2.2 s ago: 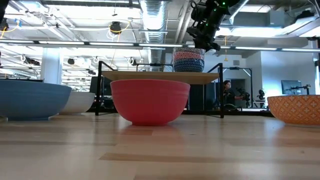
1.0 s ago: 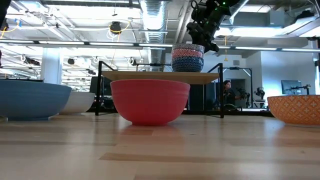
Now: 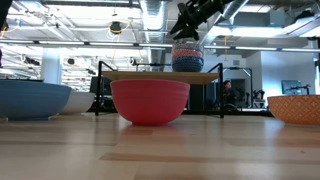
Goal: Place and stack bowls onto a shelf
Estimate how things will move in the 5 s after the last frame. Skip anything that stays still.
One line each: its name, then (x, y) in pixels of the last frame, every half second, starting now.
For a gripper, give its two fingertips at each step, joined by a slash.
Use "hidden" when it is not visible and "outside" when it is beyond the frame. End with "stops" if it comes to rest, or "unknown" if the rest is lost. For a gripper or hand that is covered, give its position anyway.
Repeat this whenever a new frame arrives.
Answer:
orange patterned bowl with teal interior: (302, 110) (302, 110) (302, 110) (302, 110) (302, 110) (302, 110) (302, 110) (301, 110) (300, 108) (298, 100) (289, 81)
robot's left gripper: outside outside (197, 8)/(206, 1) (244, 51)/(254, 43) (255, 87)/(264, 81) (258, 89)/(267, 83) (257, 94)/(268, 87) (260, 90)/(271, 83) (267, 115)/(280, 109) (271, 115)/(272, 114) (270, 111)/(270, 111)
robot's right gripper: (168, 33)/(172, 39) outside/(184, 2) outside/(240, 11) (287, 10)/(291, 21) (299, 15)/(305, 25) (302, 17)/(308, 26) (302, 16)/(308, 26) (297, 24)/(303, 32) (299, 24)/(306, 32) stops

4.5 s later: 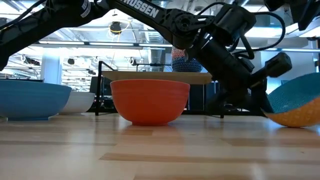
orange patterned bowl with teal interior: (298, 100) (289, 81) (276, 60) (238, 26) (210, 16) (210, 15) (211, 9) (212, 3) (214, 1) stops
robot's left gripper: (271, 115)/(272, 114) (270, 111)/(270, 111) (241, 62)/(241, 61) (212, 27)/(212, 27) (190, 14)/(190, 14) (196, 7)/(196, 7) (197, 5)/(197, 5) outside outside outside outside
robot's right gripper: (299, 25)/(305, 32) (299, 26)/(303, 32) (283, 12)/(282, 24) outside/(247, 6) (225, 6)/(229, 9) (223, 5)/(223, 8) outside/(227, 3) outside outside outside outside

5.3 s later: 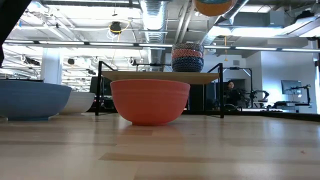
orange patterned bowl with teal interior: (214, 0) (215, 0) (216, 0) (215, 0) (211, 3) (203, 3) (196, 25) (191, 42) (193, 46) stops
robot's right gripper: outside outside outside outside (218, 6)/(219, 7) (209, 7)/(210, 7) (198, 39)/(199, 39) (197, 48)/(197, 48) (198, 51)/(198, 51) (192, 44)/(198, 48) (206, 36)/(211, 41)

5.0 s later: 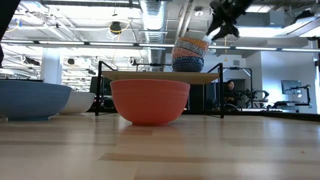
robot's left gripper: outside (168, 10)/(174, 7) (166, 10)/(173, 8) (172, 29)/(177, 27) (173, 41)/(178, 39) (172, 38)/(177, 36) (171, 26)/(176, 24) (168, 20)/(173, 18) (168, 11)/(173, 9) outside (121, 7)/(125, 5)
robot's right gripper: (206, 36)/(211, 41) (204, 44)/(208, 48) (200, 47)/(204, 51) (202, 46)/(206, 50) (204, 46)/(208, 50) (204, 46)/(208, 50) (205, 40)/(210, 44) (201, 41)/(205, 46) (204, 34)/(207, 38) (217, 1)/(219, 11) (218, 6)/(222, 18)

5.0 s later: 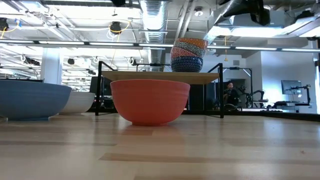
large red bowl: (150, 102) (150, 102) (150, 102) (150, 96) (148, 67) (146, 31) (142, 10) (149, 25) (146, 38) (144, 50) (144, 55)
robot's left gripper: (121, 7)/(125, 5) (109, 6)/(111, 2) (108, 33)/(113, 27) (108, 39)/(114, 34) (102, 45)/(107, 41) (95, 21)/(98, 14) (94, 13)/(97, 5) (109, 18)/(113, 12) (115, 26)/(119, 21) (114, 28)/(118, 22) (113, 28)/(118, 23)
robot's right gripper: (218, 6)/(222, 18) (213, 20)/(220, 32) (184, 58)/(191, 68) (172, 91)/(180, 98) (169, 96)/(172, 98) (160, 53)/(161, 54) (149, 20)/(149, 20) (154, 23)/(154, 23) (147, 36)/(147, 36) (144, 51)/(145, 51) (146, 53)/(146, 53)

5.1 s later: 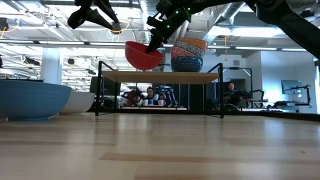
robot's left gripper: (113, 28)/(118, 23) (113, 28)/(118, 23) (113, 28)/(118, 23) (113, 28)/(118, 23) (109, 28)/(113, 22) (94, 23)/(98, 18) (75, 24)/(78, 18) (52, 31)/(55, 25) (40, 38)/(42, 34) (36, 42)/(38, 38) (34, 42)/(37, 38)
robot's right gripper: (146, 53)/(146, 53) (147, 54)/(147, 54) (146, 53)/(147, 53) (144, 53)/(145, 53) (144, 38)/(145, 38) (132, 8)/(134, 10) outside outside outside outside outside

